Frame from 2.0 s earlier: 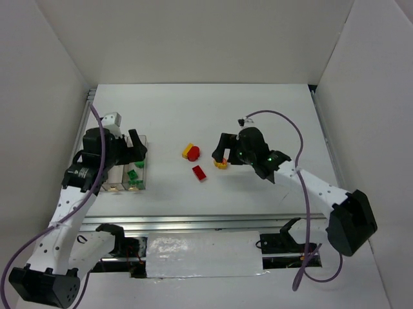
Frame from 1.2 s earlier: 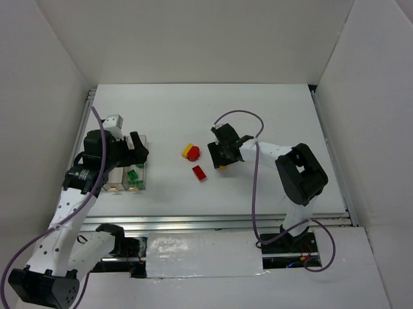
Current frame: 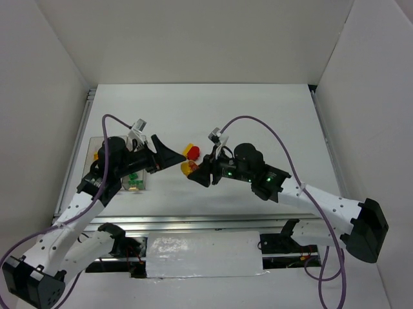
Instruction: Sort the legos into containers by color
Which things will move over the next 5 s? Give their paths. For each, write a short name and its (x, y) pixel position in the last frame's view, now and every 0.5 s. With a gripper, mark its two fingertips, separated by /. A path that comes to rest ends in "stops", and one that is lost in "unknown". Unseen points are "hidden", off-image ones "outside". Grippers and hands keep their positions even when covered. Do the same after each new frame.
rounded yellow lego with orange print: (189, 168) (184, 165) (151, 143) hidden hidden (104, 150) hidden hidden hidden hidden hidden
small yellow lego brick: (98, 158) (98, 158) hidden (98, 158) (99, 159) (96, 175) (95, 180) stops
robot's left gripper: (175, 161)/(185, 157) (182, 162)/(185, 161) (151, 141)/(160, 139) (73, 142)/(82, 137) (82, 152)/(90, 148) (77, 156)/(97, 145) (87, 138)/(108, 125) (118, 148)/(139, 143) (121, 148)/(141, 144) (123, 149)/(143, 144) (125, 149)/(144, 145)
robot's right gripper: (188, 175)/(194, 169) (182, 170)/(189, 164) (184, 169)/(200, 158) (202, 166)/(218, 159) (201, 167)/(215, 158) (200, 168)/(215, 160) (191, 156)/(210, 157) (180, 143)/(199, 148) (187, 152)/(206, 156) (187, 153)/(206, 157) (189, 147)/(206, 157)

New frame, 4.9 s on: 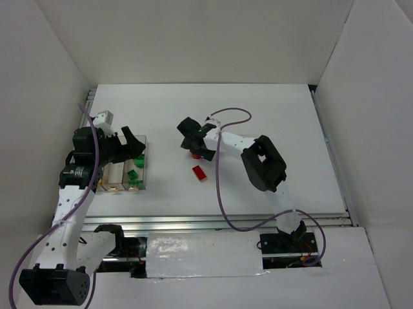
long yellow lego brick: hidden hidden hidden (196, 147) (196, 147) hidden (179, 148) (169, 167) (159, 172) (154, 172) (149, 152)
rounded red lego: (196, 153) (196, 152) (196, 153) (199, 153) (199, 153) (199, 153) (190, 153) (176, 172) (166, 175) (161, 172) (175, 181)
robot's left gripper: (125, 149)/(144, 145) (125, 149)/(145, 145) (126, 149)/(145, 146) (128, 150)/(147, 147) (130, 150)/(149, 147) (130, 151)/(149, 147) (140, 153)/(157, 148) (148, 151)/(159, 146) (153, 165)/(163, 163) (157, 168)/(161, 168) (151, 156)/(156, 155)
robot's right gripper: (189, 149)/(207, 157) (188, 147)/(204, 157) (190, 148)/(208, 156) (192, 152)/(211, 148) (190, 153)/(206, 148) (192, 155)/(205, 151) (190, 157)/(203, 149) (169, 182)/(177, 166) (163, 183)/(170, 165) (158, 181)/(164, 162) (167, 185)/(175, 167)

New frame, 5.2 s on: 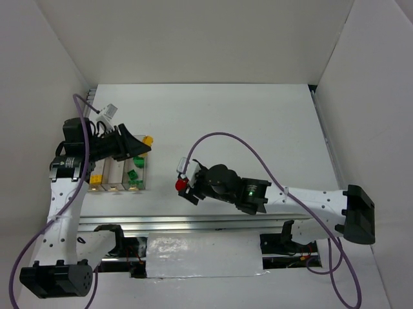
long yellow lego brick: (146, 142) (110, 144) (102, 158) (98, 166) (97, 172) hidden (97, 172) hidden (97, 172) stops
rounded red lego: (182, 185) (195, 181) (196, 182) (196, 184) (194, 185) (190, 181) (182, 170) (158, 138) hidden (117, 166) (116, 175)
robot's left gripper: (144, 149)/(150, 147) (99, 153)/(108, 149) (89, 159)/(98, 155) (83, 158)/(102, 147) (161, 150)/(174, 149) (182, 177)/(194, 176) (185, 180)/(190, 180) (125, 137)/(135, 136) (106, 150)/(115, 148) (97, 152)/(119, 146) (103, 147)/(124, 139)
robot's right gripper: (179, 190)/(186, 173) (189, 185)/(198, 169) (190, 188)/(199, 172) (189, 190)/(197, 174) (188, 192)/(195, 176) (184, 188)/(192, 172) (178, 186)/(187, 169) (197, 174)/(214, 160) (200, 170)/(217, 156) (200, 170)/(217, 157) (192, 175)/(207, 167)

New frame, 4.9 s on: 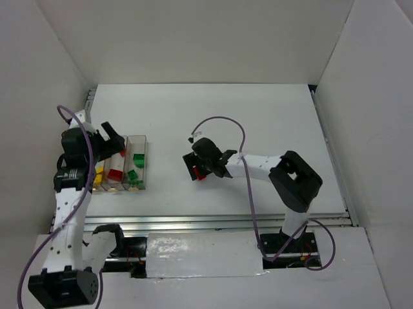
flat red rectangular lego: (199, 173) (195, 174) (181, 181) (186, 192) (188, 188) (190, 187) (192, 187) (194, 187) (194, 183) (184, 166) (159, 151)
robot's left gripper: (102, 146)/(123, 138) (118, 151)/(139, 146) (174, 167)/(182, 169) (186, 176)/(185, 188) (190, 183)/(188, 190) (191, 180)/(190, 189) (191, 172)/(191, 185) (191, 174)/(191, 184) (192, 175)/(192, 182) (190, 169)/(192, 175) (138, 141)/(148, 142)
robot's right gripper: (191, 173)/(207, 166) (196, 176)/(203, 173) (177, 187)/(180, 181) (183, 195)/(182, 189) (184, 193)/(184, 186) (185, 192)/(185, 185) (187, 194)/(187, 187) (189, 191)/(190, 183) (189, 188)/(190, 181) (189, 193)/(192, 175) (199, 183)/(210, 169)

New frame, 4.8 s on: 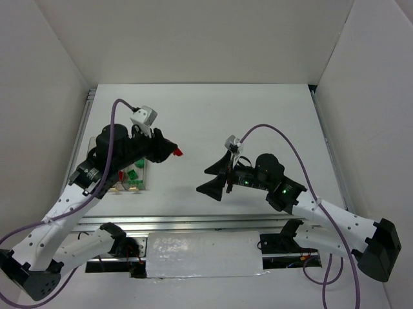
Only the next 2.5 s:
flat red rectangular lego: (175, 150) (133, 151) (117, 156) stops
robot's left gripper: (169, 141)/(177, 145) (104, 143)/(114, 143) (104, 149)/(116, 149) (97, 148)/(120, 144) (70, 158)/(98, 149) (67, 189)/(93, 176)
robot's right gripper: (197, 187)/(204, 171) (201, 185)/(212, 171) (203, 186)/(214, 171) (205, 182)/(218, 170) (267, 146)/(288, 149) (317, 172)/(337, 175)

